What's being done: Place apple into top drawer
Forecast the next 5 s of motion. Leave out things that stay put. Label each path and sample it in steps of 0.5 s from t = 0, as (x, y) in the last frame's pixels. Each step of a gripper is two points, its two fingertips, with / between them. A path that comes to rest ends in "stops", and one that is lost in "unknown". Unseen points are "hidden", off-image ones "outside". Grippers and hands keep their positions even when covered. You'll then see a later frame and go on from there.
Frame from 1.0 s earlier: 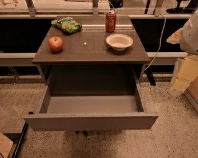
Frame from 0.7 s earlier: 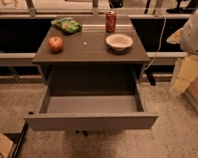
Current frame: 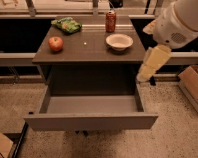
robot gripper with yellow fingers: (141, 79)/(144, 30) (124, 71)/(132, 24) (112, 71)/(122, 28) (95, 70)/(108, 32) (83, 64)/(97, 32) (71, 59)/(86, 31) (66, 58)/(81, 32) (57, 57)/(73, 34) (49, 56)/(65, 35) (46, 53)/(60, 34) (45, 48)/(55, 35)

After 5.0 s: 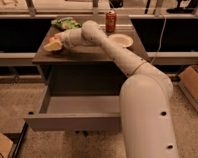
red apple: (56, 44) (58, 43) (64, 41) (75, 44) (87, 53) (95, 64) (101, 75) (105, 83) (104, 84) (102, 89) (100, 93)
robot gripper with yellow fingers: (45, 48)/(55, 35) (49, 47)/(56, 36) (56, 45)/(61, 33) (67, 49)/(72, 35) (80, 60)/(83, 46) (88, 70)/(90, 56) (95, 81)/(97, 68) (98, 89)/(101, 76) (97, 90)/(99, 77) (96, 94)/(98, 81) (94, 98)/(96, 86)

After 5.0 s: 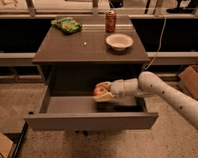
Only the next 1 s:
red apple: (100, 93) (97, 96) (95, 98)
robot gripper with yellow fingers: (94, 98)/(96, 86) (92, 102)/(93, 89) (89, 106)/(90, 92)

